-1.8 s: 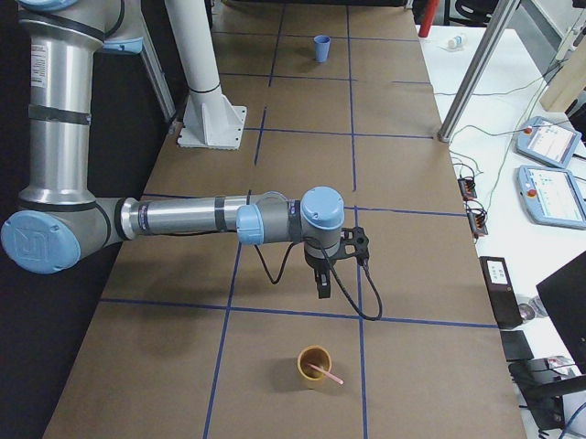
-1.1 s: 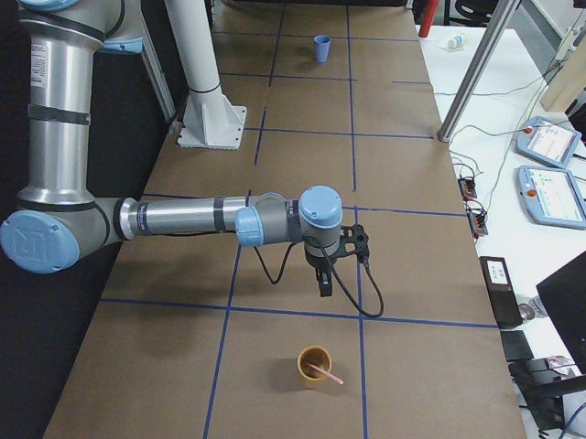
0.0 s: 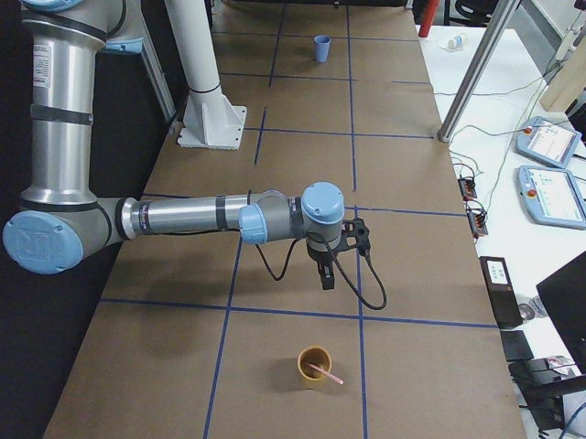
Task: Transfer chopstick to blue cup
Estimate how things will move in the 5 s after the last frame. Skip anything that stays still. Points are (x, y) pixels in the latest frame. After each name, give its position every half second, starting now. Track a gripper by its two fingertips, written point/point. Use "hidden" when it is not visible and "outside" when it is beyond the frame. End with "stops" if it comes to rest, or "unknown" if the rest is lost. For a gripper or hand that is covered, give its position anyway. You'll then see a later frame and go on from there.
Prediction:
blue cup: (321, 48) (321, 48) (321, 48) (321, 48) (321, 49) (322, 50) (328, 54) (330, 68) (326, 89) (321, 109) (317, 123)
robot's left gripper: (341, 1)/(335, 8) (332, 21)/(328, 27) (324, 31)/(321, 39) (322, 38)/(319, 46) (320, 45)/(319, 50) (321, 49)/(321, 49) (324, 51)/(324, 51) (327, 69)/(327, 69) (321, 106)/(321, 107) (316, 120)/(316, 121) (315, 121)/(315, 121)

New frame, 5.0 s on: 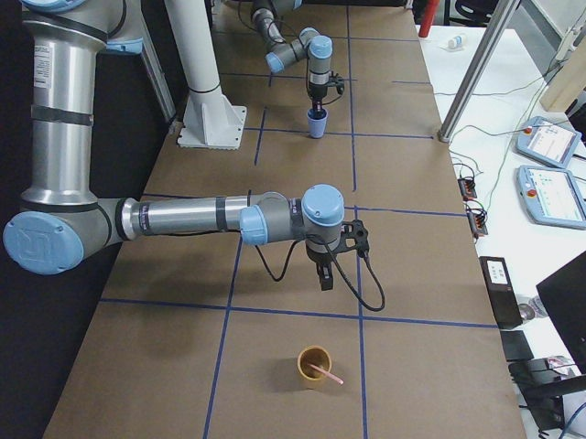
pink chopstick: (324, 373) (324, 373) (324, 373) (324, 373) (324, 373) (324, 373) (324, 373) (324, 373) (326, 371) (328, 366) (332, 354)
robot's left gripper: (315, 121)/(315, 121) (316, 112)/(317, 118) (323, 67)/(323, 77) (341, 24)/(336, 32) outside/(340, 7) stops
robot's right gripper: (319, 254)/(325, 284) (319, 254)/(325, 284) (319, 254)/(325, 284) (319, 263)/(323, 294) (313, 301)/(314, 336) (320, 325)/(311, 361) (336, 354)/(326, 392) (346, 347)/(338, 384) (345, 357)/(341, 376) (345, 363)/(345, 366) (356, 342)/(355, 346)

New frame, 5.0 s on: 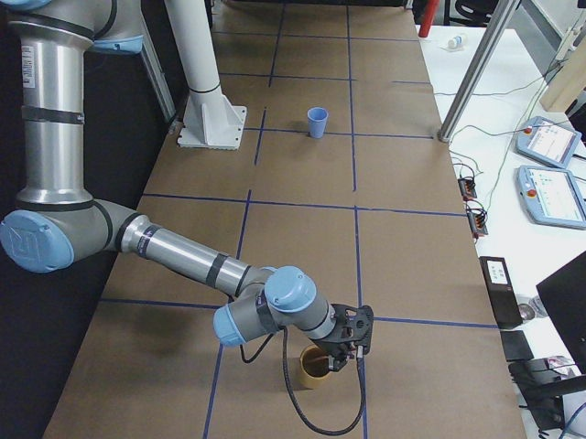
pink chopstick: (331, 356) (334, 332) (337, 301) (342, 260) (346, 209) (348, 142) (348, 104) (347, 97) (346, 90) (341, 94) (334, 104)
robot's left gripper: outside/(337, 4) outside/(337, 4) outside/(336, 4) outside/(337, 3) outside outside stops
robot's right gripper: (356, 343)/(355, 347) (355, 325)/(355, 329) (354, 297)/(353, 301) (362, 247)/(362, 250) (370, 184)/(370, 187) (365, 134)/(365, 136) (356, 97)/(355, 99) (358, 78)/(358, 80) (356, 84)/(355, 85) (350, 95)/(349, 97) (345, 101)/(344, 103)

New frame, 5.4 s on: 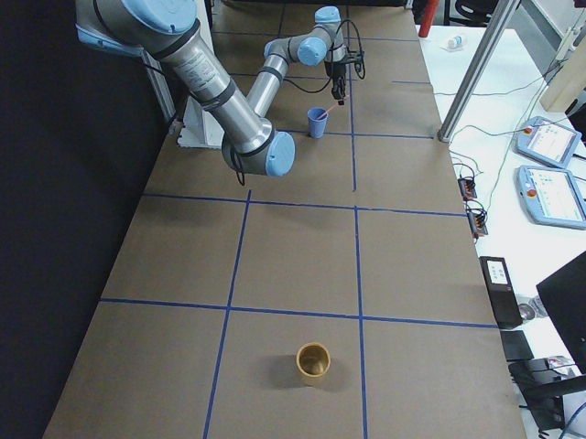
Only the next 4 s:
robot's right gripper: (342, 100)/(341, 105) (341, 93)/(337, 107) (342, 95)/(339, 110) (355, 115)/(355, 133) (359, 164)/(366, 184) (317, 265)/(325, 295) (331, 252)/(338, 281) (317, 263)/(323, 293) (300, 288)/(305, 319)

